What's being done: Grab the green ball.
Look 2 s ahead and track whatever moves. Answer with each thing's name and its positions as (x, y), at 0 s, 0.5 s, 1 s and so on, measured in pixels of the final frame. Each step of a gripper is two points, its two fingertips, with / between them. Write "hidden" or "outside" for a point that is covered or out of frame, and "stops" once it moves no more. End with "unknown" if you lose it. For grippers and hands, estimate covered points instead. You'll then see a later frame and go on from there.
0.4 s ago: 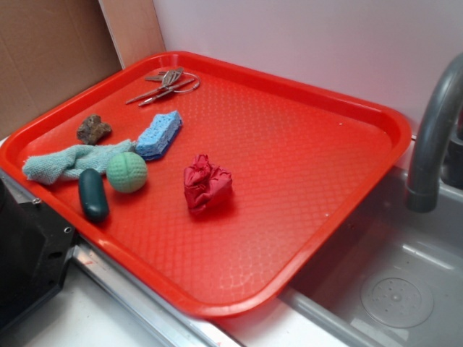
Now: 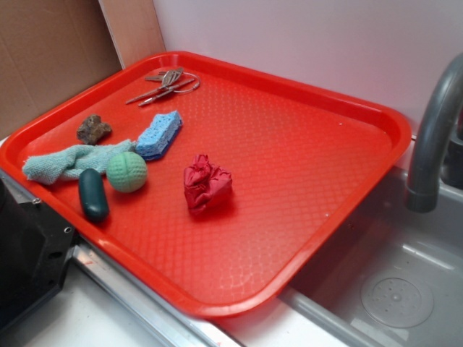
green ball: (127, 172) (127, 172) (131, 176) (127, 159) (105, 76)
robot's right gripper: outside (74, 62)/(92, 90) (111, 152)/(128, 179) (138, 183)/(151, 204) (98, 79)/(116, 90)

